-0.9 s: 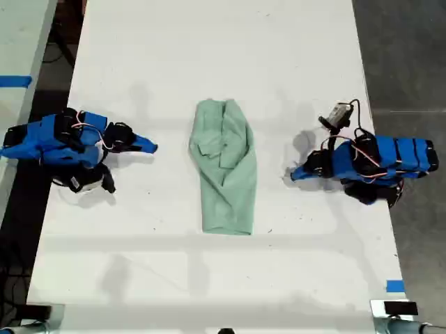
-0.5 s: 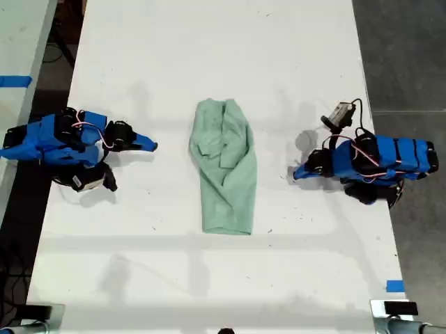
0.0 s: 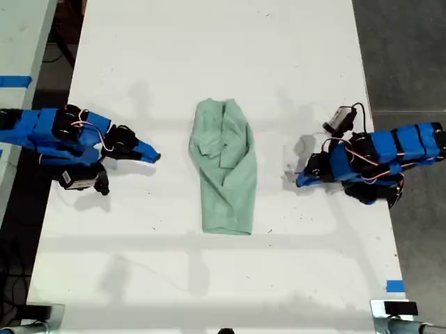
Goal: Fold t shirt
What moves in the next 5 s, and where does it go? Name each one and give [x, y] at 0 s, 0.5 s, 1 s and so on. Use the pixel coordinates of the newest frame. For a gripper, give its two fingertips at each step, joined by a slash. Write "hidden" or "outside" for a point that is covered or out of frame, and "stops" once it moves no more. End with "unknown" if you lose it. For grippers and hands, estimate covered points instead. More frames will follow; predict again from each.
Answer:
mint green t-shirt: [224, 166] [224, 166] [225, 167] [225, 169] [223, 171] [223, 147] [222, 144] stops
robot's left gripper: [157, 159]/[158, 159] [194, 210]/[202, 209] [212, 228]/[212, 228] [211, 228]/[218, 228] [214, 230]/[215, 230] [209, 173]/[210, 173] [172, 79]/[172, 79] [157, 149]/[157, 149] [156, 156]/[156, 156] [159, 153]/[159, 153] [157, 150]/[157, 150]
robot's right gripper: [298, 181]/[298, 181] [263, 201]/[280, 202] [245, 213]/[247, 213] [241, 217]/[242, 217] [237, 220]/[238, 220] [227, 167]/[229, 167] [275, 93]/[284, 98] [287, 171]/[287, 171] [288, 170]/[288, 170] stops

